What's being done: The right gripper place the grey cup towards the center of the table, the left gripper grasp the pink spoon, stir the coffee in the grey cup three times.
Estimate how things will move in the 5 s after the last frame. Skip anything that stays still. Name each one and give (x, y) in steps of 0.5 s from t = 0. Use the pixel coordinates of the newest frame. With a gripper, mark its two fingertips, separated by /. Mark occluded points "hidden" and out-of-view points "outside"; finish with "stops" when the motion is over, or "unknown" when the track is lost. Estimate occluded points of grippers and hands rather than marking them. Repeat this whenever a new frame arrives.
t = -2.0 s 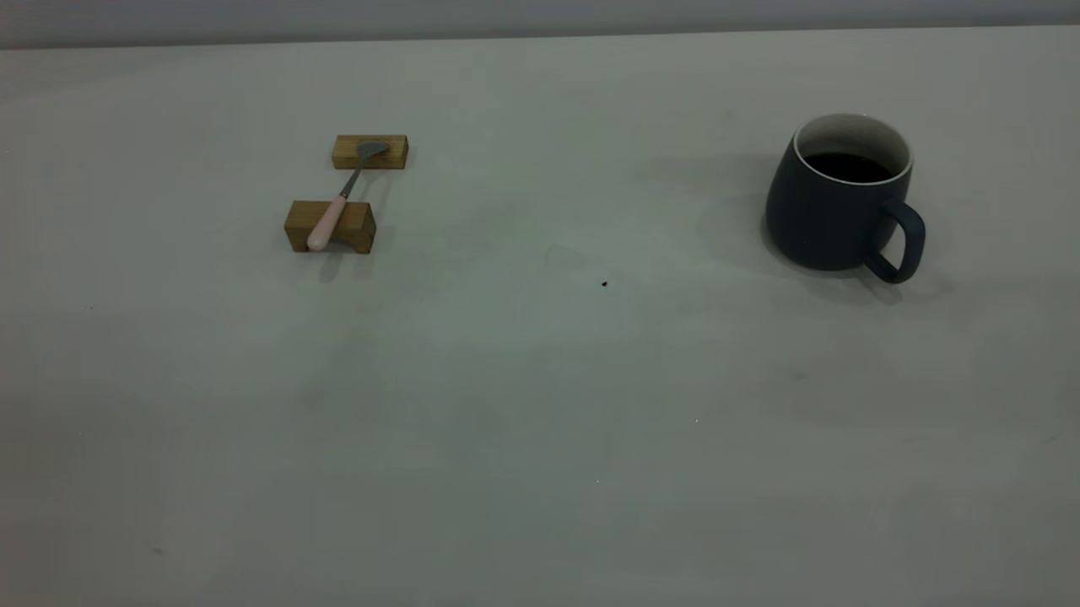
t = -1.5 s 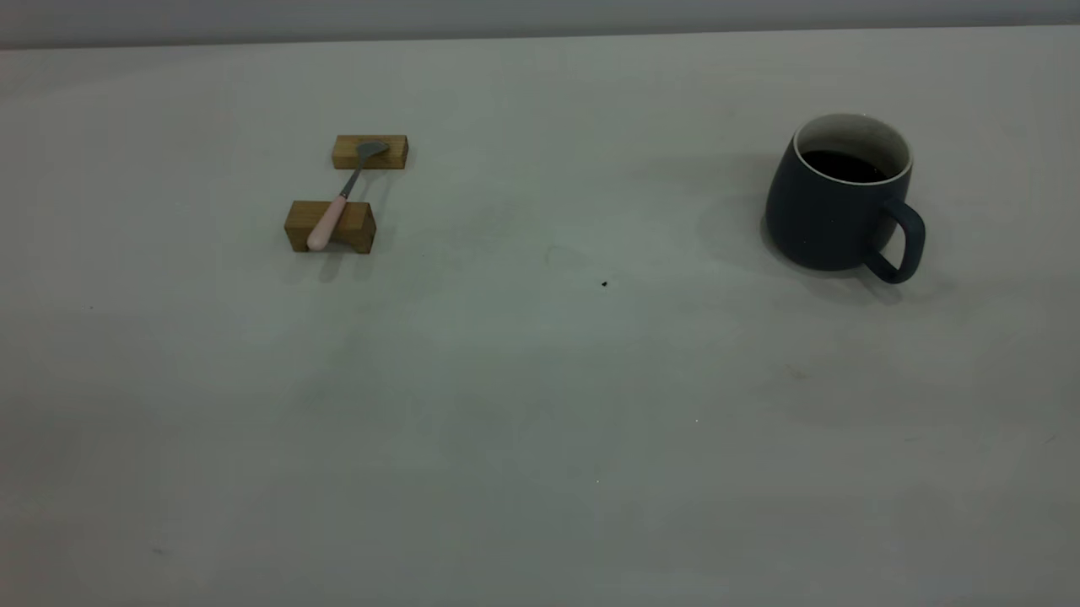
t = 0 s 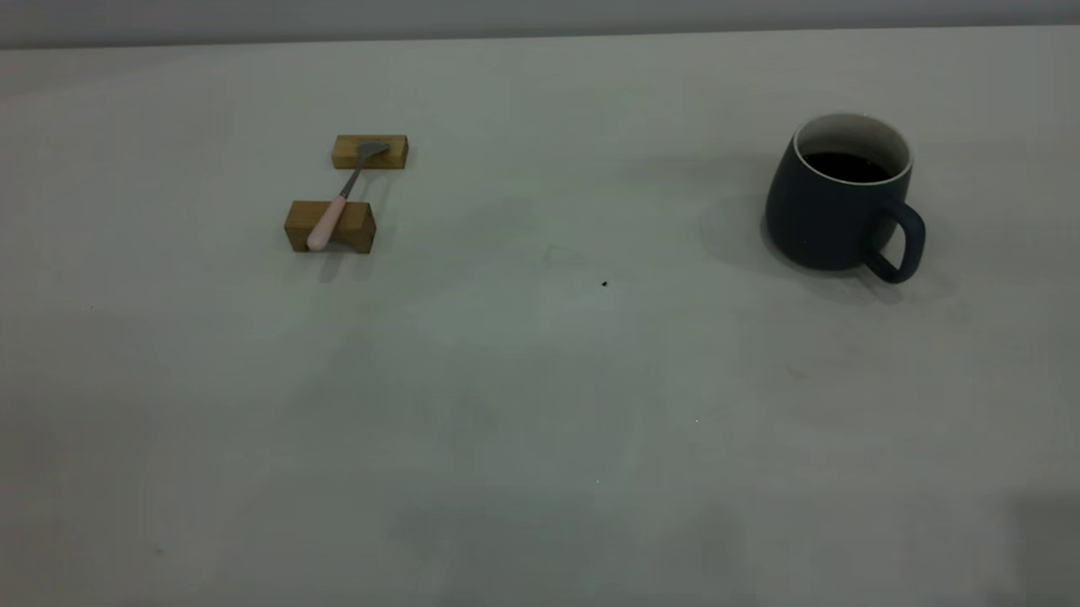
dark grey cup of coffee: (842, 194) (842, 194) (842, 194) (842, 194) (842, 194) (849, 191) (783, 196) (695, 217) (654, 226) stops
robot's right gripper: outside (1018, 169)/outside (931, 229)/(1011, 206) (892, 228)/(957, 202) (875, 245)/(926, 222) (890, 239)/(908, 230) (825, 242)/(840, 232) (725, 265)/(741, 254) (688, 270)/(707, 257) (665, 225)/(724, 184) outside

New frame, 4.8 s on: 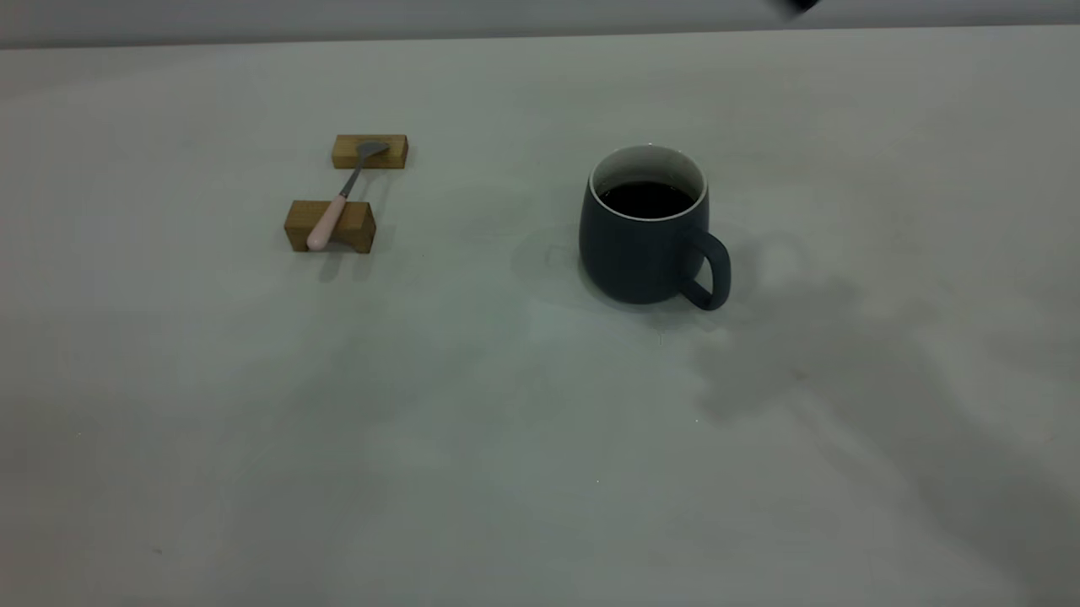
robot's left gripper: outside outside outside outside outside outside outside outside outside (223, 157)/(314, 164) (265, 232)/(348, 239)
robot's right gripper: (786, 0)/outside outside outside outside outside outside outside stops

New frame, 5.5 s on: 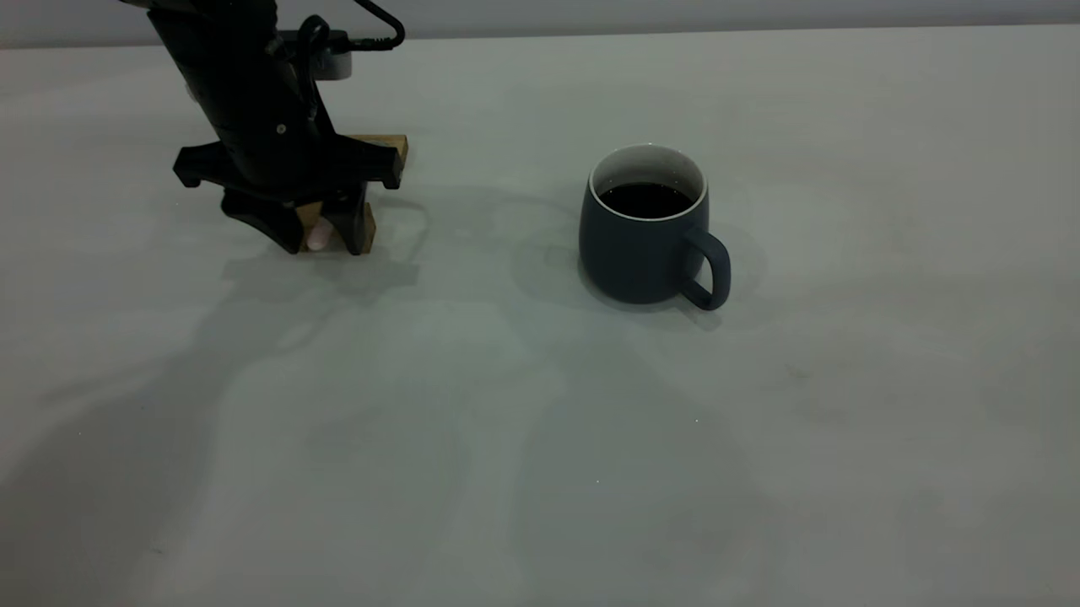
pink-handled spoon: (346, 196) (340, 139) (485, 39) (596, 69) (667, 136) (680, 175) (660, 177) (674, 178) (663, 166) (651, 163) (646, 169)
robot's left gripper: (298, 245)/(362, 247) (305, 219)/(327, 217) outside outside (716, 88)/(715, 74) (736, 110)/(734, 96) (706, 126)/(706, 111) (741, 99)/(741, 87) (690, 129)/(690, 115) (727, 122)/(728, 110) (686, 142)/(687, 129)

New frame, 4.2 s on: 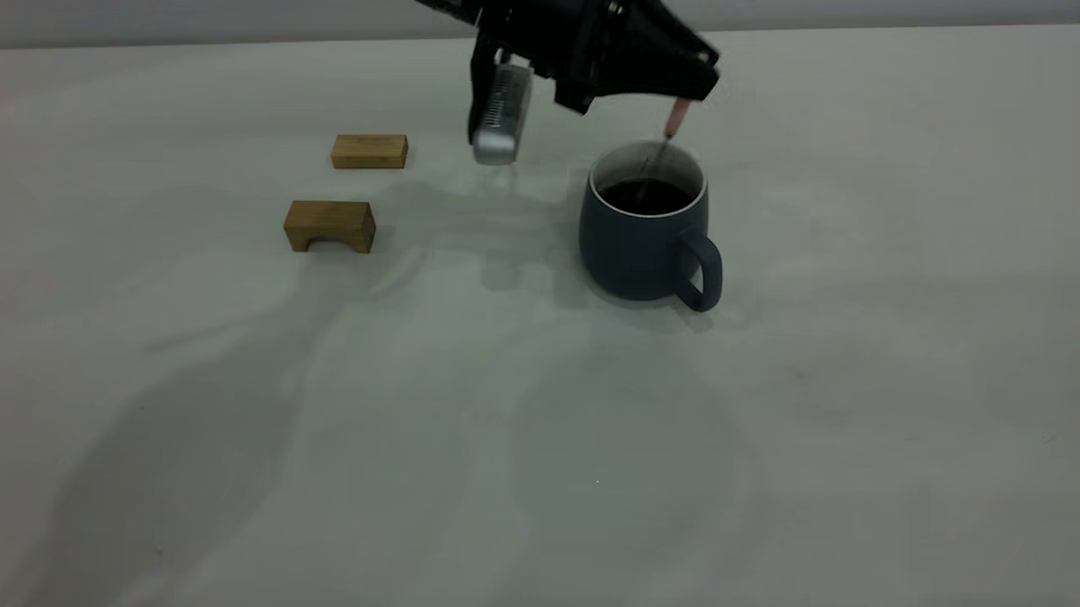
pink-handled spoon: (655, 160) (649, 166) (644, 171) (663, 181) (660, 206) stops
robot's left gripper: (711, 102)/(712, 87) (706, 142)/(707, 130) (688, 137)/(690, 122) (714, 135)/(720, 110) (639, 149)/(675, 107) outside outside outside outside outside outside

